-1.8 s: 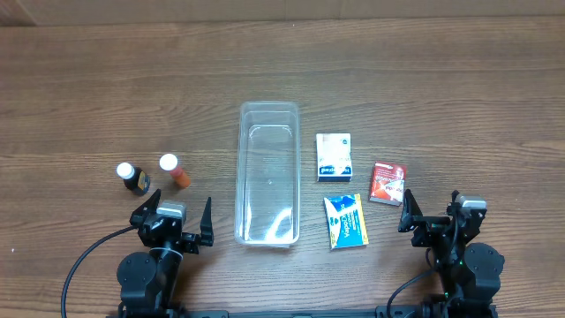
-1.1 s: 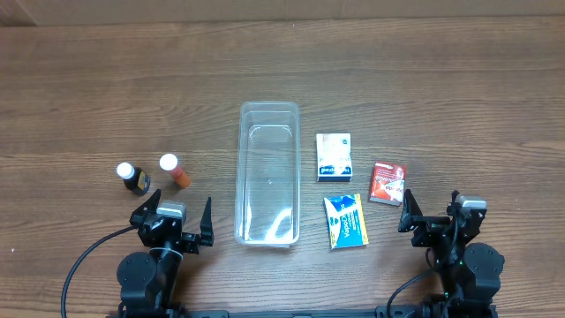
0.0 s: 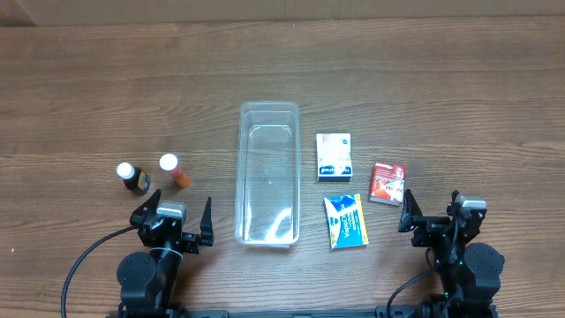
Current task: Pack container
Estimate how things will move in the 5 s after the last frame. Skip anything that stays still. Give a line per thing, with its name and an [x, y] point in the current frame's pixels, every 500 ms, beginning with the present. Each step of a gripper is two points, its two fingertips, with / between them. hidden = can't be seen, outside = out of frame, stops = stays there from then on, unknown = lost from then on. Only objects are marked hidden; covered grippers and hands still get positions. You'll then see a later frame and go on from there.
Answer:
white and blue Hansaplast box: [334, 157] [334, 157] [334, 157] [334, 157] [334, 157] [334, 157] [334, 157] [332, 156] [307, 152] [275, 148] [266, 146]
robot's right gripper: [408, 192]/[452, 193] [408, 192]/[452, 193] [408, 192]/[452, 193] [391, 190]/[432, 175] [428, 105]/[473, 104] [338, 119]/[382, 125] [320, 143]/[361, 146] [317, 156]/[350, 159] [325, 120]/[355, 122] [250, 146]/[276, 148] [251, 138]/[284, 141]

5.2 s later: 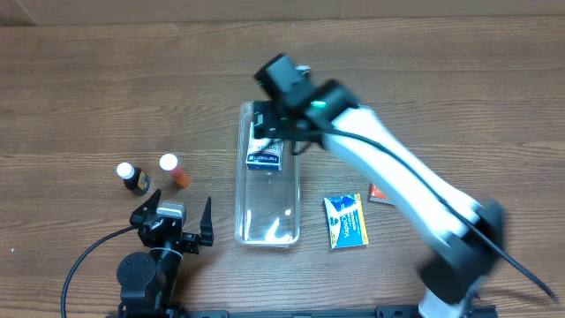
blue and yellow VapoDrops box: [346, 221] [346, 221] [346, 221] [340, 175] [288, 180] [266, 192] [267, 201] stops
red medicine box: [388, 184] hidden hidden [388, 184] [388, 184] [388, 184] [388, 184] [388, 184] [372, 160] [315, 133] [263, 146]
robot's right gripper: [264, 124]/[308, 125] [334, 207]/[378, 206] [325, 232]/[366, 231] [331, 198]/[364, 200] [256, 176]/[288, 177] [242, 201]/[281, 206] [290, 133]/[335, 143] [371, 175]/[412, 187] [376, 185]/[406, 195] [266, 130]/[296, 130] [242, 142]/[279, 141]

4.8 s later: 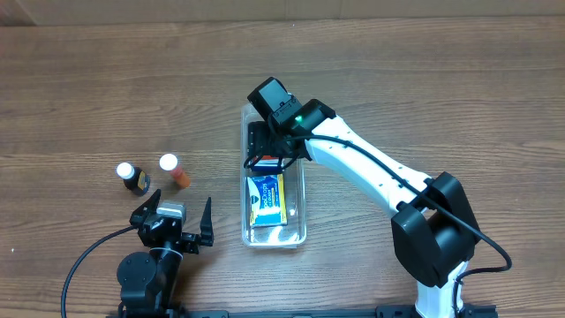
dark bottle with white cap: [133, 178] [133, 178] [133, 178] [133, 178] [133, 178] [133, 178] [133, 178] [139, 138] [147, 83] [262, 113] [289, 139]
robot's left gripper: [161, 193]/[208, 200] [162, 193]/[208, 200] [162, 189]/[207, 194] [32, 119]/[103, 99] [69, 196]/[111, 165] [109, 178]/[140, 163] [118, 175]/[140, 167] [128, 174]/[137, 171] [130, 85]/[142, 80] [275, 121]/[285, 117] [277, 140]/[286, 135]
robot's right gripper: [252, 146]/[283, 146] [316, 83]/[360, 96] [452, 77]/[479, 116] stops

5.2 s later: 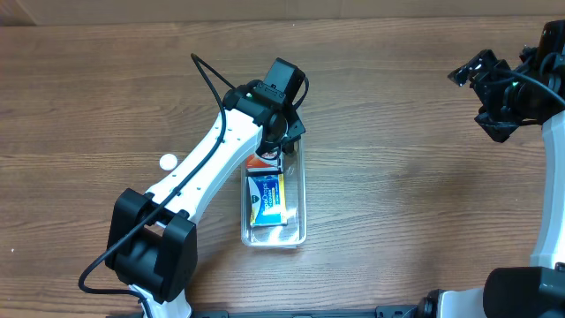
orange tube with white cap: [175, 170] hidden hidden hidden [176, 170] [213, 163] [263, 154] [286, 161] [295, 165] stops
robot's left gripper: [280, 140]/[289, 135] [266, 113]/[295, 98] [166, 149]/[211, 132] [155, 168]/[199, 152] [161, 170]/[194, 159] [171, 169]/[184, 164] [269, 157]/[286, 157] [289, 156]/[304, 158] [294, 147]/[308, 149] [278, 152]/[308, 156] [221, 124]/[268, 122]

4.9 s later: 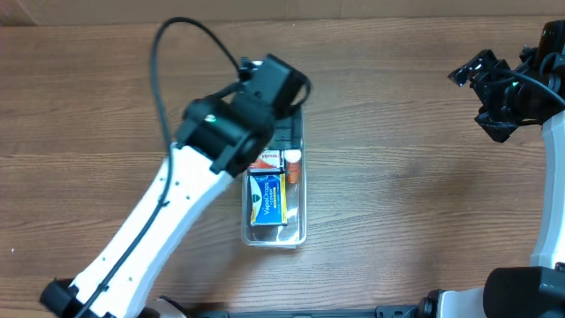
robot's left gripper: [242, 126]/[288, 125] [63, 180]/[136, 168] [79, 164]/[153, 160] [165, 173]/[213, 186] [182, 199]/[226, 214] stops
robot's right gripper: [451, 77]/[477, 116] [450, 77]/[477, 116] [450, 77]/[477, 116] [450, 77]/[477, 116] [450, 77]/[477, 116] [450, 77]/[477, 116] [426, 91]/[478, 107] [405, 189]/[448, 193] [400, 194]/[442, 197] [400, 194]/[442, 197] unknown

